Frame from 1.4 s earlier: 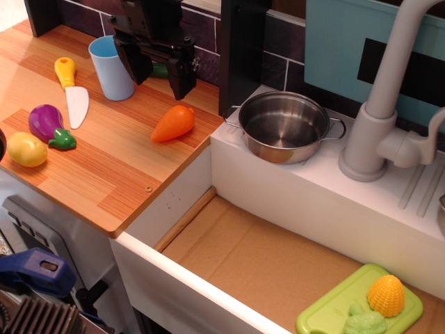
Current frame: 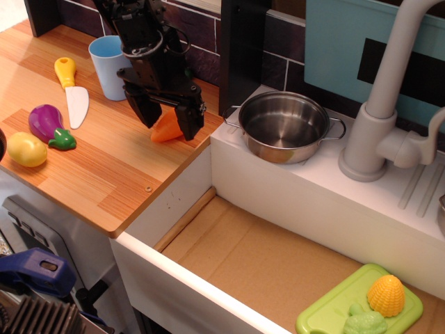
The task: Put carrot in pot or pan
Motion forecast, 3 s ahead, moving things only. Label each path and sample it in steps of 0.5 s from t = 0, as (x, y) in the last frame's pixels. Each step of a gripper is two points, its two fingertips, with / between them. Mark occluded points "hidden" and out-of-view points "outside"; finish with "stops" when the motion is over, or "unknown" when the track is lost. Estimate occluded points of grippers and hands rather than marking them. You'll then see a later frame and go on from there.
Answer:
orange toy carrot: (174, 123) (174, 124) (173, 123) (179, 112) (209, 87) (247, 78) (255, 90)
black robot gripper: (149, 127)/(189, 140) (152, 122)/(189, 134) (158, 124)/(189, 134) (166, 116)/(195, 125) (195, 91)/(228, 102) (233, 84)/(266, 93) (242, 93)/(274, 104)

